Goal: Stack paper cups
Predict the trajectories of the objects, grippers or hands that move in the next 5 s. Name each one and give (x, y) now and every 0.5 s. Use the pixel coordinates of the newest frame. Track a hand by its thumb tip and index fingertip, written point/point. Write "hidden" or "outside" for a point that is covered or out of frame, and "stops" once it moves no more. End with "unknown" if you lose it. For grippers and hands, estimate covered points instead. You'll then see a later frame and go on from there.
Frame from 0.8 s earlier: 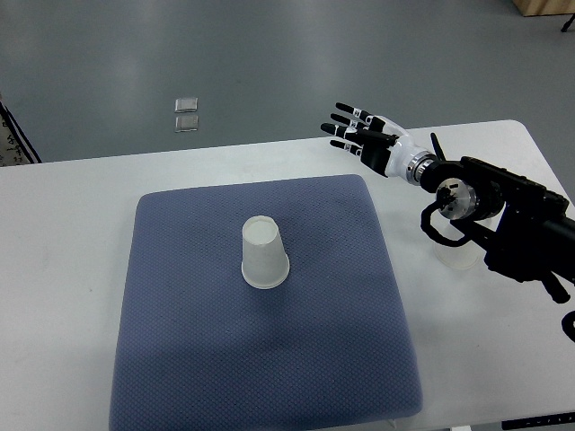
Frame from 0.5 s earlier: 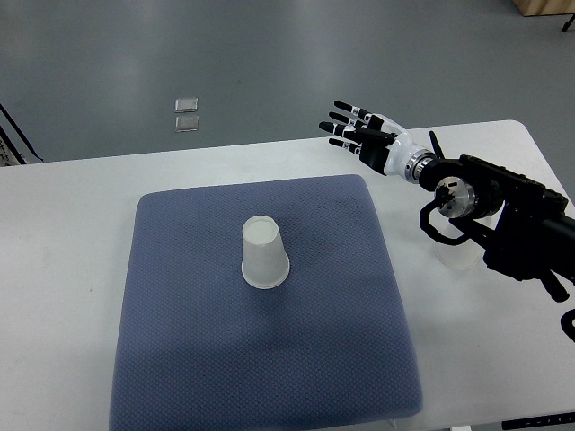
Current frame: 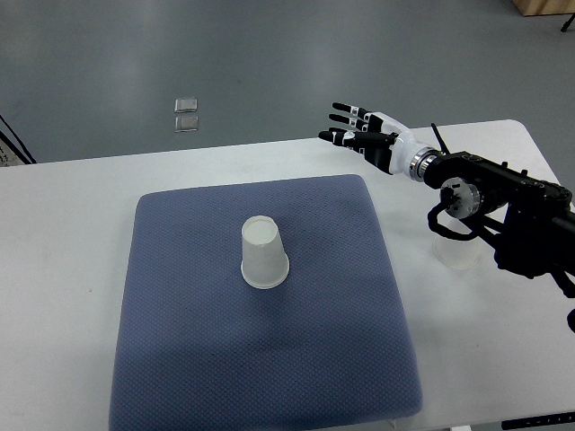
white paper cup: (462, 237) (462, 237) (462, 237) (462, 237) (462, 237) (459, 232) (434, 218) (364, 215) (294, 213) (254, 216) (256, 209)
five-fingered robot hand: (320, 136)/(333, 105) (364, 128)/(365, 83) (434, 199)/(403, 143) (461, 225)/(427, 172) (481, 244)/(447, 198) (474, 238)/(447, 209) (450, 222)/(422, 196) (381, 217)/(348, 193) (311, 212)/(274, 190) (271, 213)/(231, 193) (272, 206)/(234, 186)

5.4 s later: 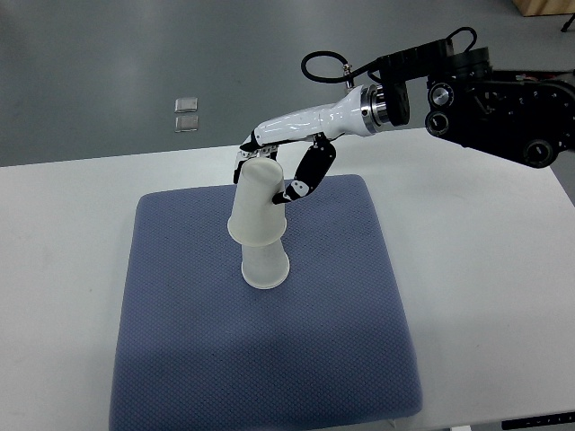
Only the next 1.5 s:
white paper cup: (258, 203) (259, 215) (264, 249) (264, 249)
five-fingered robot hand: (273, 200)/(235, 181) (274, 212)/(237, 193) (280, 223)/(215, 170) (295, 171)/(287, 125)

